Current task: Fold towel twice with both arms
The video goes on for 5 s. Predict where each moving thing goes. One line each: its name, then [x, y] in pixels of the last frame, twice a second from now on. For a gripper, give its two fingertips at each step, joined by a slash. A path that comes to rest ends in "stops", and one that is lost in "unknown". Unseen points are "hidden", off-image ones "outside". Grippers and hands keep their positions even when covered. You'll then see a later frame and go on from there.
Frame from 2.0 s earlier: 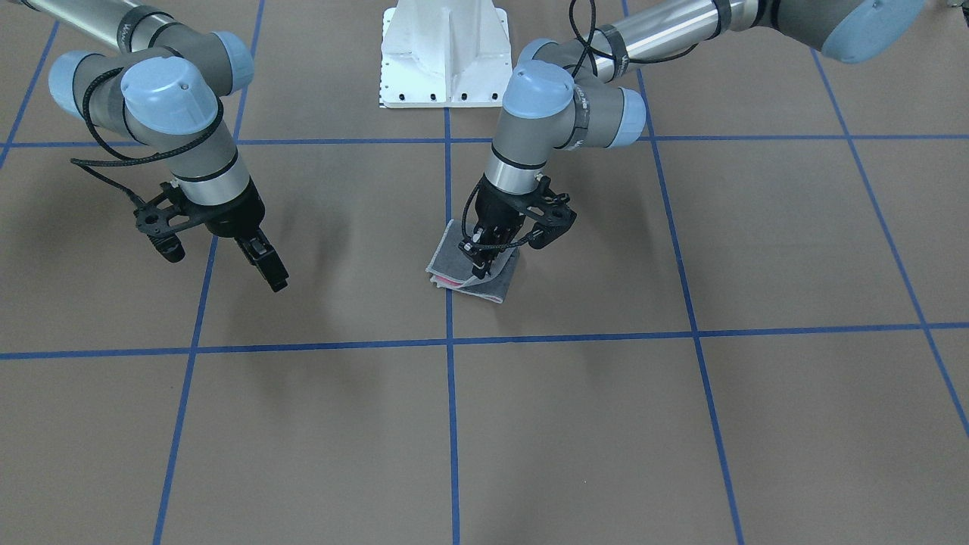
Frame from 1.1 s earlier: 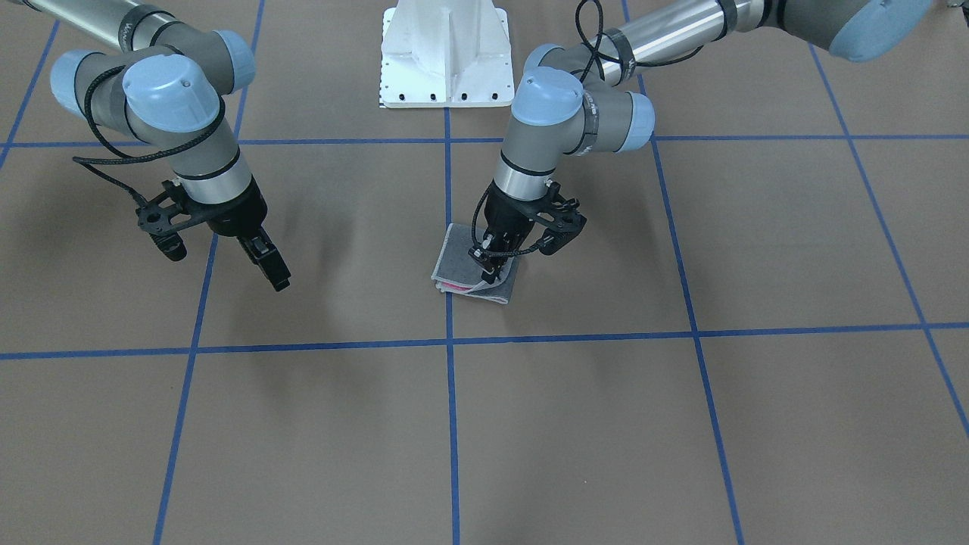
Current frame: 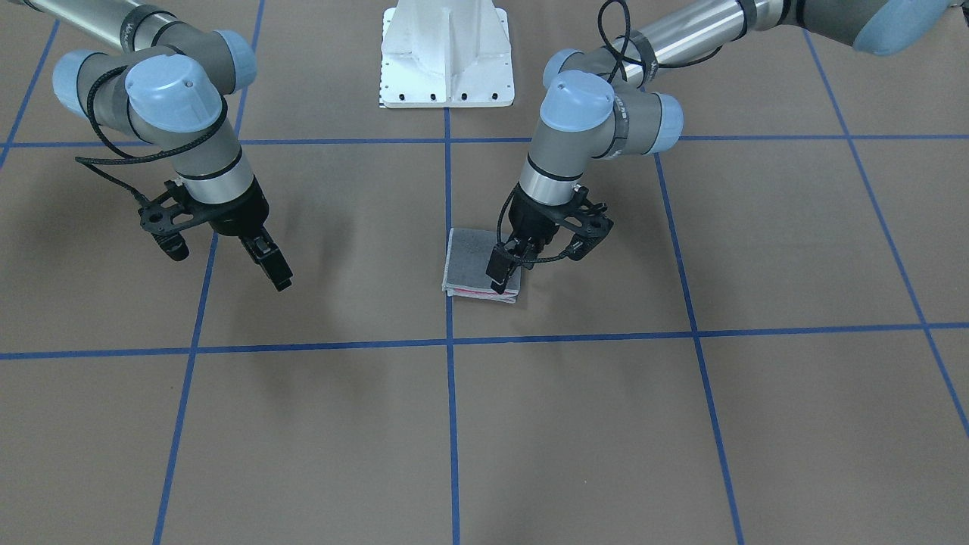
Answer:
grey folded towel: [483, 265] [483, 265] [483, 265] [485, 264] [493, 260] [502, 256] [512, 251] stops
robot's left gripper: [522, 272]/[498, 291] [520, 260]/[488, 284] [502, 258]/[479, 273] [493, 265]/[493, 265] [508, 256]/[508, 256] [519, 247]/[519, 247] [539, 233]/[539, 233] [546, 224]/[546, 224] [542, 240]/[542, 240] [547, 260]/[547, 260] [562, 275]/[562, 275]

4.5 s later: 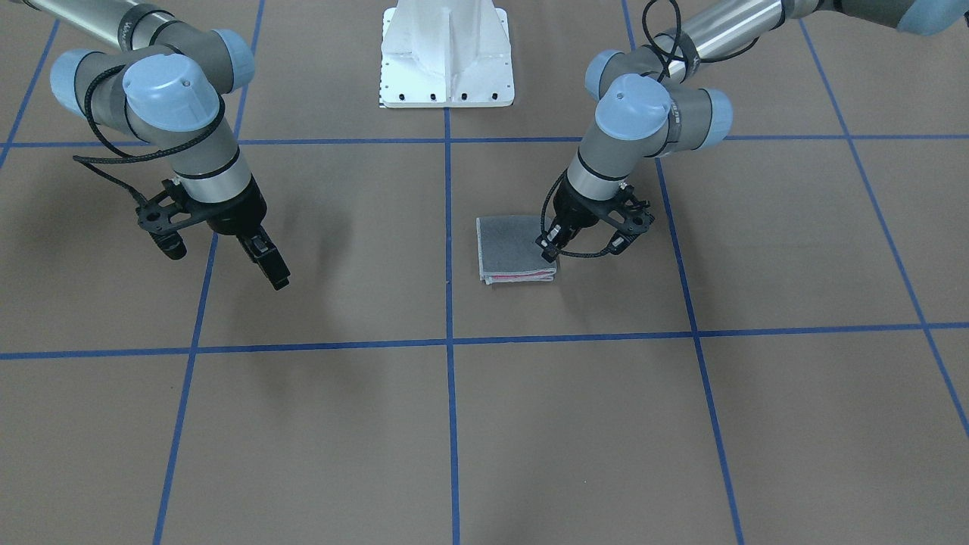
robot's left gripper: [546, 259]/[546, 259] [561, 275]/[561, 275] [612, 272]/[608, 276] [748, 261]/[714, 272] [912, 249]/[853, 244] [963, 219]/[904, 212] outside/[944, 187] outside/[962, 163] outside/[967, 144] stops
robot's right gripper: [282, 284]/[255, 248] [280, 284]/[254, 249] [248, 297]/[216, 262] [148, 321]/[107, 290] [5, 321]/outside outside outside outside outside outside outside

